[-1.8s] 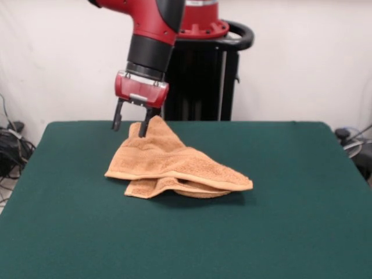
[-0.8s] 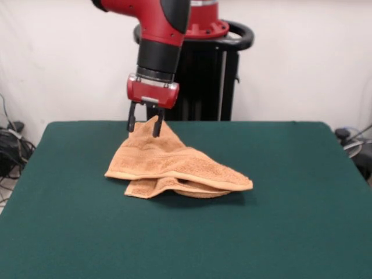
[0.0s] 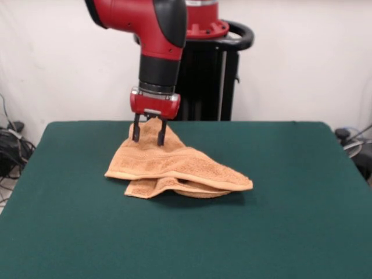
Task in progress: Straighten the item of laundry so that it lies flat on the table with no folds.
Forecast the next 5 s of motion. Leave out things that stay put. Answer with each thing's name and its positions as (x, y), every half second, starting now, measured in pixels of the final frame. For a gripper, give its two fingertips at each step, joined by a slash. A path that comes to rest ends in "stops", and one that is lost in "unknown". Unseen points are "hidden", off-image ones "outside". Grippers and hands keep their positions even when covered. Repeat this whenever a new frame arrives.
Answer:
gripper: (161, 143)/(144, 140) (158, 144)/(141, 142) (148, 145)/(132, 143) (147, 154)/(131, 153) (147, 154)/(131, 153) (146, 150)/(129, 148) (140, 148)/(123, 146) (143, 149)/(126, 148) (144, 158)/(128, 157) stops

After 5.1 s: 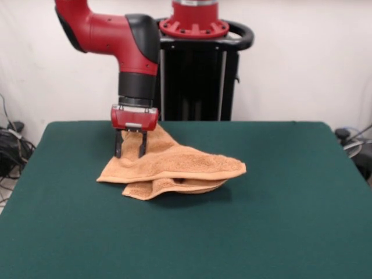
gripper: (144, 157)/(127, 156) (144, 157)/(127, 156) (143, 157)/(127, 156) (140, 153)/(124, 151) (131, 147)/(114, 145) (130, 148)/(113, 146) (132, 153)/(116, 151) (131, 158)/(115, 157) (131, 159)/(116, 158) (129, 160)/(129, 160) (129, 160)/(129, 160)

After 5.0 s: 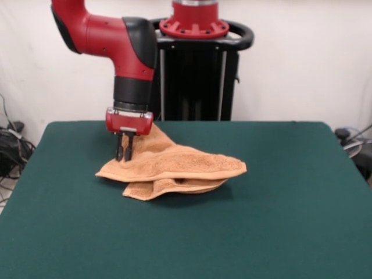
orange towel: (164, 163) (164, 163) (160, 160) (153, 156) (143, 151) (112, 132) (110, 117) (128, 128) (152, 147) (161, 157) (167, 158)
gripper: (129, 160)/(129, 160) (127, 157)/(127, 157) (119, 139)/(119, 139) (111, 122)/(111, 122) (104, 100)/(104, 100) (94, 53)/(94, 53) (91, 25)/(91, 25) (130, 34)/(130, 34) (176, 72)/(176, 72) (201, 101)/(201, 101) (225, 114)/(225, 114)

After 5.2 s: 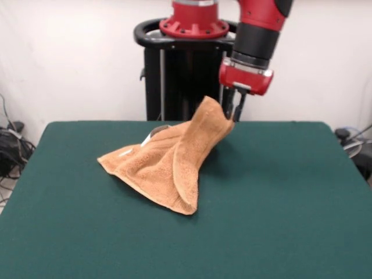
orange towel: (169, 158) (173, 159) (174, 159) stops
gripper: (235, 119)/(235, 119) (244, 128)/(244, 128) (249, 133)/(249, 133) (262, 140)/(247, 135) (270, 142)/(253, 135) (279, 134)/(261, 128) (266, 108)/(247, 103) (243, 107)/(226, 102) (231, 113)/(214, 108) (228, 123)/(212, 117) (227, 129)/(211, 124)

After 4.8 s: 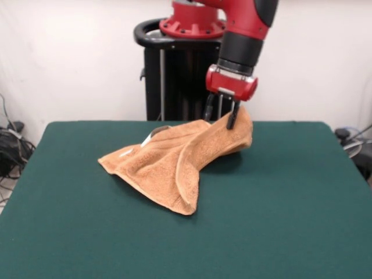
orange towel: (176, 159) (178, 160) (179, 161) (180, 162) (181, 163) (181, 164) (180, 167) (181, 176) (186, 187) (193, 193) (195, 194)
gripper: (228, 125)/(212, 119) (228, 130)/(212, 125) (224, 130)/(224, 130) (232, 134)/(232, 134) (234, 135)/(234, 135) (239, 147)/(239, 147) (242, 166)/(242, 166) (253, 175)/(253, 175) (269, 188)/(269, 188) (271, 196)/(270, 196) (280, 201)/(259, 194)

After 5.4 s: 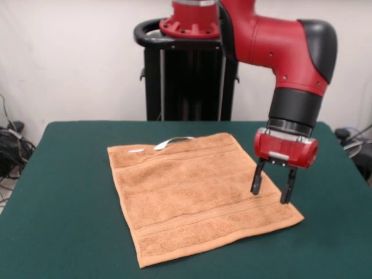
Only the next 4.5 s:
gripper: (282, 200)/(261, 193) (283, 184)/(263, 178) (272, 162)/(253, 156) (256, 149)/(239, 144) (238, 142)/(223, 137) (231, 140)/(216, 136) (231, 142)/(216, 139) (231, 141)/(216, 139) (231, 140)/(216, 138) (229, 138)/(215, 135)

